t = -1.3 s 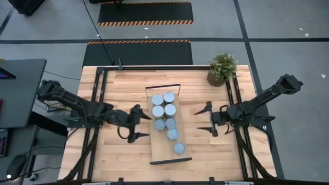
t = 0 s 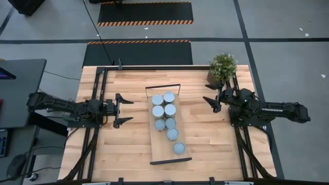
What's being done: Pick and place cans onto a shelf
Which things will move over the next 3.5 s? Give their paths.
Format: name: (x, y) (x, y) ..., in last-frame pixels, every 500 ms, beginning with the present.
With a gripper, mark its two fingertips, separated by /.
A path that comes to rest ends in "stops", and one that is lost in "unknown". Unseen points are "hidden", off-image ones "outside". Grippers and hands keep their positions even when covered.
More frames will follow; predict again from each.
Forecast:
robot's left gripper: (134, 103)/(133, 117) (132, 104)/(130, 119) (127, 105)/(122, 119) stops
robot's right gripper: (203, 97)/(205, 85) (210, 93)/(212, 82) (213, 91)/(214, 80) stops

